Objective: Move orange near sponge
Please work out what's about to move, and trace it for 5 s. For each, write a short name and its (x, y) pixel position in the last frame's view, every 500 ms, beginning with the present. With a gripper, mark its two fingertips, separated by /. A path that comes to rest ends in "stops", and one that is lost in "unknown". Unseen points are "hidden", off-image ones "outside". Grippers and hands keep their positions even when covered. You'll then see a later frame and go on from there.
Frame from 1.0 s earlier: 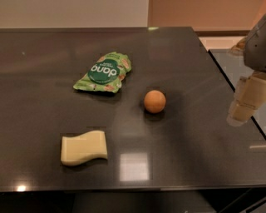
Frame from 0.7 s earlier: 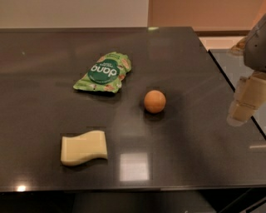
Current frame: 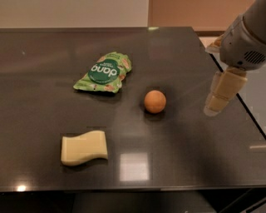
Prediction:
orange: (155, 102) (155, 102) (155, 102) (155, 102) (155, 102) (155, 102) (155, 102) (155, 104) (151, 102) (141, 105) (130, 111)
robot gripper: (210, 113)/(207, 50) (189, 107)/(187, 50) (172, 108)/(171, 55) (162, 111)/(162, 62) (157, 115)/(156, 68) (153, 117)/(151, 76) (148, 112)/(147, 90) (147, 111)/(146, 92) (143, 110)/(141, 91) (134, 114)/(130, 94) (124, 121)/(119, 100)

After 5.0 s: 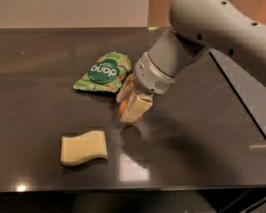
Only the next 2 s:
orange: (130, 111) (125, 118) (121, 122) (119, 124) (117, 126)
robot gripper: (124, 121)/(119, 100) (119, 128)/(112, 107) (116, 132)/(108, 111) (114, 134)/(106, 113) (111, 136)/(104, 116)

